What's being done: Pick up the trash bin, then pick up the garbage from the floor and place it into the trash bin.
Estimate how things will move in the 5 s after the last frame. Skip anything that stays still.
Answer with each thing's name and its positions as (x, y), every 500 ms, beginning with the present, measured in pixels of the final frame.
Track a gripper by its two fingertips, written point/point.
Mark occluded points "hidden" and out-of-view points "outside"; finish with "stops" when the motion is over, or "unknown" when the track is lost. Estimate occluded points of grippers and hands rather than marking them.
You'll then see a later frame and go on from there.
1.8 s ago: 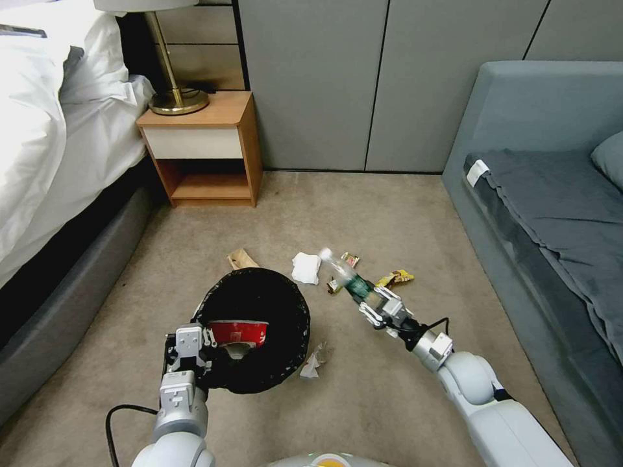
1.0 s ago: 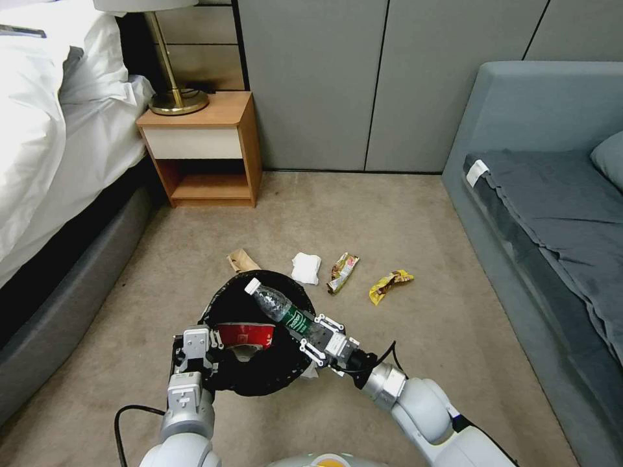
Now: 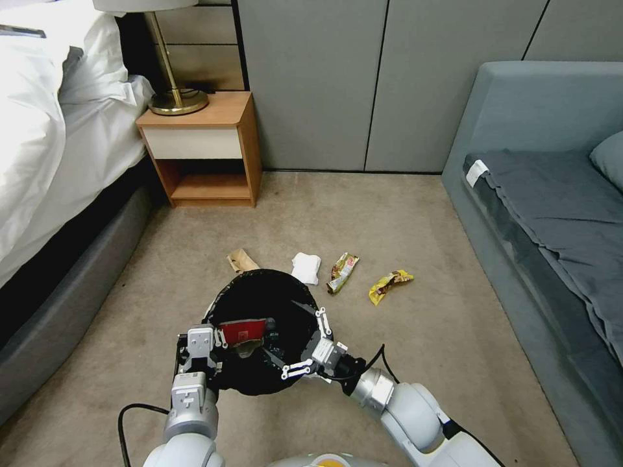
trash bin with black liner: (261, 332) (254, 328) (250, 325) (253, 322) (254, 323) (255, 323) (255, 324) (254, 324) (255, 324) stops
crumpled clear plastic wrapper: (314, 362) (314, 362) (314, 362) (314, 362) (325, 361) (351, 365) (359, 366) stops
yellow snack wrapper: (390, 285) (390, 285) (390, 285) (390, 285) (400, 287) (440, 301) (451, 306) stops
multicolored foil snack wrapper: (343, 272) (343, 272) (343, 272) (343, 272) (354, 273) (390, 280) (400, 283) stops
robot's left gripper: (210, 311)/(212, 311) (206, 311)/(207, 311) (199, 306)/(200, 306) (202, 303)/(203, 303) (202, 305)/(204, 305) (203, 304)/(204, 304) (202, 304)/(203, 304) (201, 305)/(203, 305) (204, 307)/(205, 307) (204, 310)/(206, 310) (206, 313)/(207, 313)
robot's right gripper: (291, 303)/(263, 348) (321, 244)/(277, 284) (426, 250)/(369, 263) (429, 275)/(377, 287) (419, 272)/(368, 286) (409, 274)/(360, 289) (403, 306)/(361, 314) (395, 345)/(360, 349) (392, 364)/(359, 365) (389, 362)/(356, 363) (382, 356)/(351, 356)

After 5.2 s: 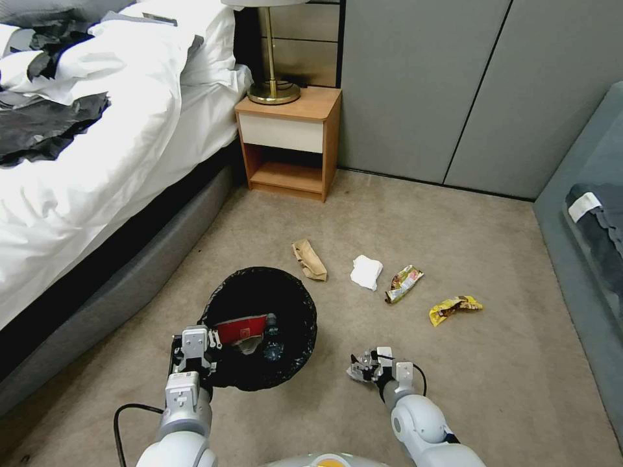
trash bin with black liner: (258, 328) (258, 328) (259, 328) (259, 328) (266, 331) (273, 336) (280, 345) (281, 342) (281, 340) (275, 336) (273, 334)
clear plastic bottle with green label: (273, 339) (274, 338) (274, 337) (276, 337) (285, 334) (290, 338) (292, 351) (293, 347) (293, 345) (288, 343) (285, 340)
red packet: (240, 330) (241, 330) (243, 329) (244, 329) (257, 321) (262, 323) (262, 334) (261, 331) (261, 329) (255, 325) (252, 320)
crumpled clear plastic wrapper: (363, 368) (369, 369) (373, 371) (374, 350) (338, 277) (301, 299) (294, 317) (286, 325) (283, 326) (275, 323) (272, 319)
robot's left gripper: (206, 314)/(207, 313) (206, 314)/(208, 314) (206, 314)/(208, 314) (207, 316)/(208, 316) (213, 320)/(214, 320) (221, 323)/(222, 323) (230, 327)/(230, 327) (231, 323)/(232, 323) (231, 321)/(231, 321) (226, 318)/(226, 318) (223, 313)/(223, 313)
robot's right gripper: (380, 357)/(352, 357) (378, 358)/(362, 358) (369, 357)/(369, 357) (370, 331)/(370, 331) (332, 234)/(331, 234) (284, 292)/(284, 292) (284, 303)/(277, 309) (295, 298)/(269, 324) (300, 297)/(263, 335) (360, 241)/(307, 271) (441, 286)/(387, 293)

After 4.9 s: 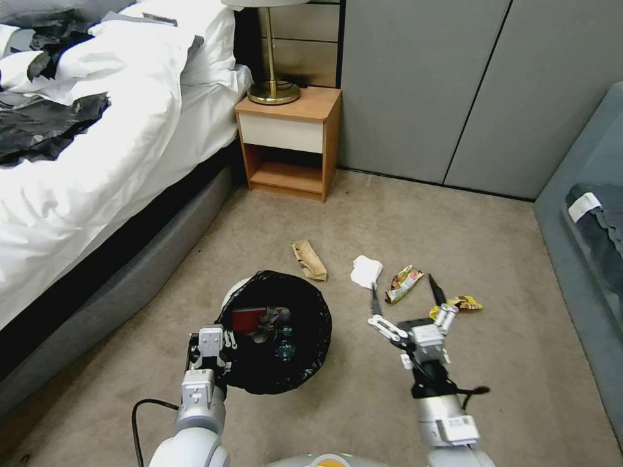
yellow snack wrapper: (455, 308) (452, 307) (430, 299) (408, 290) (412, 309) (415, 327) (418, 339) stops
multicolored foil snack wrapper: (403, 284) (401, 283) (381, 279) (360, 274) (361, 292) (362, 310) (362, 321) stops
robot's right gripper: (429, 277)/(374, 286) (456, 299)/(400, 301) (462, 293)/(407, 295) (458, 292)/(403, 295) (452, 293)/(398, 298) (452, 293)/(398, 298) (444, 291)/(391, 298) (447, 321)/(403, 315) (426, 351)/(389, 342) (425, 353)/(391, 343) (425, 335)/(393, 325)

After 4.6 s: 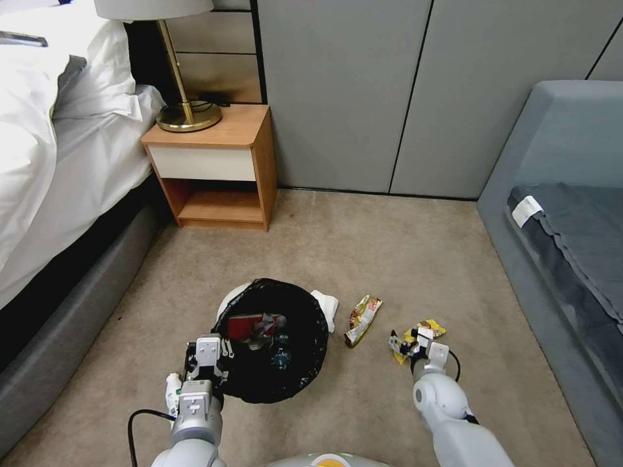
trash bin with black liner: (270, 341) (270, 343) (271, 345) (272, 345) (274, 343) (274, 344) (284, 344) stops
red packet: (247, 327) (248, 329) (248, 330) (250, 330) (251, 329) (253, 330) (261, 330) (263, 327) (266, 328) (264, 326) (261, 325)
crumpled clear plastic wrapper: (269, 325) (269, 327) (270, 329) (271, 328) (273, 327) (274, 328) (278, 330) (280, 328) stops
yellow snack wrapper: (418, 339) (418, 337) (418, 336) (418, 330) (418, 324) (397, 263) (300, 306) (297, 325) (289, 338) (283, 332) (276, 326)
robot's left gripper: (220, 320)/(220, 320) (221, 324)/(221, 324) (221, 325)/(222, 325) (222, 324)/(222, 324) (224, 322)/(225, 322) (226, 323)/(226, 323) (236, 323)/(236, 323) stops
robot's right gripper: (425, 349)/(392, 340) (426, 340)/(394, 330) (428, 344)/(400, 335) (417, 336)/(404, 332) (409, 322)/(409, 322) (383, 265)/(383, 265) (286, 322)/(285, 322) (286, 335)/(285, 336) (294, 329)/(275, 346) (303, 325)/(268, 360) (331, 274)/(284, 304)

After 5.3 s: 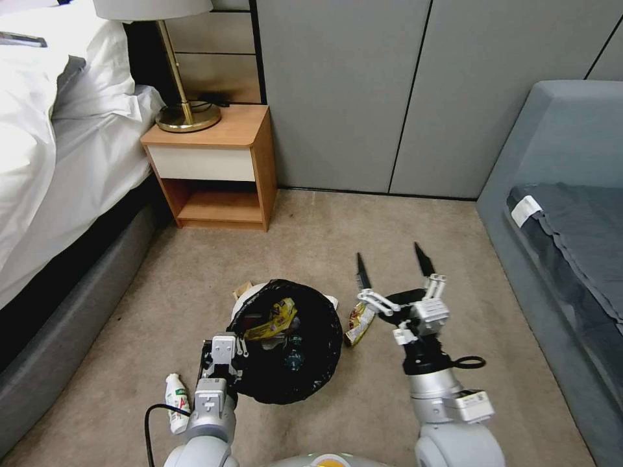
multicolored foil snack wrapper: (362, 321) (362, 321) (362, 321) (362, 321) (362, 321) (363, 320) (365, 318) (369, 322) (365, 285) (340, 291) (309, 311)
robot's left gripper: (235, 320)/(235, 320) (228, 316)/(228, 316) (227, 317)/(228, 317) (228, 320)/(228, 320) (229, 326)/(229, 326) (228, 329)/(228, 329) (227, 330)/(227, 330) (229, 329)/(229, 329) (230, 327)/(231, 327) stops
robot's right gripper: (417, 246)/(362, 256) (435, 268)/(384, 273) (409, 279)/(370, 278) (376, 311)/(345, 309) (377, 320)/(347, 319) (373, 321)/(346, 320) (366, 324)/(355, 323) (361, 328)/(361, 328) (362, 288)/(362, 288) (293, 275)/(293, 275) (264, 345)/(264, 345)

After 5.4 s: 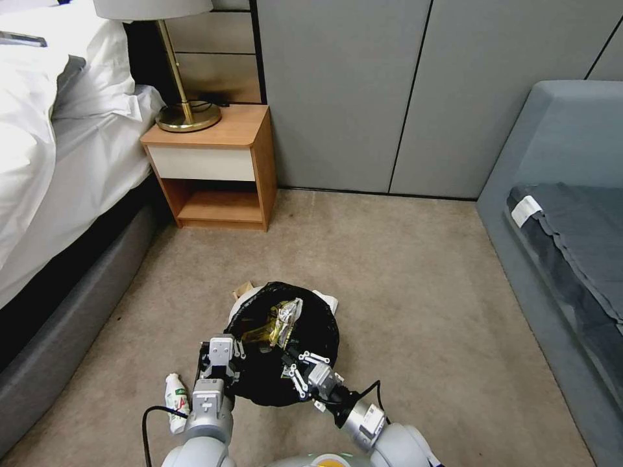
yellow snack wrapper: (268, 328) (266, 327) (264, 327) (263, 326) (260, 326) (258, 322) (258, 323) (258, 322) (257, 324) stops
robot's right gripper: (278, 344)/(276, 347) (290, 329)/(269, 353) (301, 324)/(267, 361) (318, 281)/(276, 317) (428, 243)/(373, 250) (437, 272)/(386, 277) (432, 271)/(382, 277) (428, 271)/(378, 277) (423, 263)/(376, 269) (402, 281)/(365, 285) (402, 301)/(371, 304)

